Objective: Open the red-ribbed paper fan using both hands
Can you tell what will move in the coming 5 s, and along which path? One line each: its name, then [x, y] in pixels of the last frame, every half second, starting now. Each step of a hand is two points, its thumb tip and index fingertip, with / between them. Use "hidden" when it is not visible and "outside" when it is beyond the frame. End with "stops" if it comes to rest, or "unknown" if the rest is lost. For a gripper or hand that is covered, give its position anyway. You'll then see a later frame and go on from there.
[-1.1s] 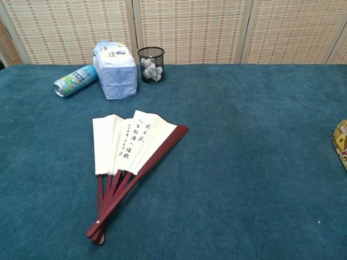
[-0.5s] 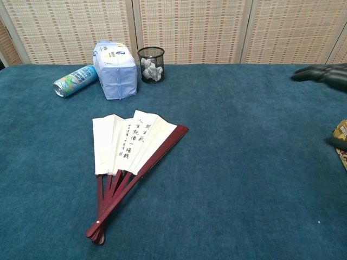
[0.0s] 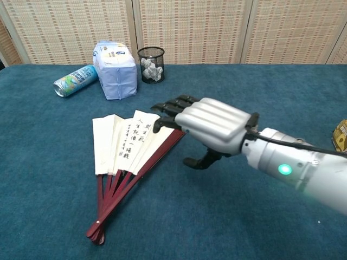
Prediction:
red-ribbed paper fan: [129, 157] [129, 157] [129, 157] [127, 154] [115, 143] [87, 115] [71, 75] [70, 66] [64, 71] [67, 65] [84, 55]
right robot hand: [183, 161]/[155, 132] [161, 170]/[137, 147] [151, 169]/[137, 152] [144, 166]/[139, 157] [137, 147]/[135, 140] [119, 103]/[119, 96] [101, 59]/[102, 49] [80, 48]/[81, 36] [72, 51]/[74, 38] [82, 42]/[84, 29] [119, 37]/[121, 25]
left robot hand: outside outside outside outside outside outside outside [36, 113]/[39, 88] [46, 93]/[33, 81] [36, 83]/[23, 71] [9, 64]/[3, 50]

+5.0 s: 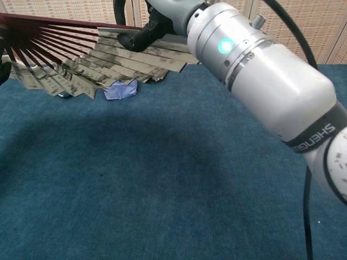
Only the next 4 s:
red-ribbed paper fan: [84, 55] [95, 64] [89, 101] [89, 129] [93, 154] [84, 152] [73, 156] [75, 160] [75, 160]
right robot hand: [119, 37]/[121, 25] [145, 54]/[148, 42] [170, 100]/[173, 92] [205, 137]/[176, 108] [245, 174]/[201, 114] [301, 162]/[252, 93] [344, 145]/[295, 71] [346, 139]/[303, 65] outside
left robot hand: [9, 64]/[3, 50] outside [8, 112]/[10, 100] [1, 154]/[9, 127] [1, 169]/[19, 120] [0, 157]/[14, 103] outside outside outside

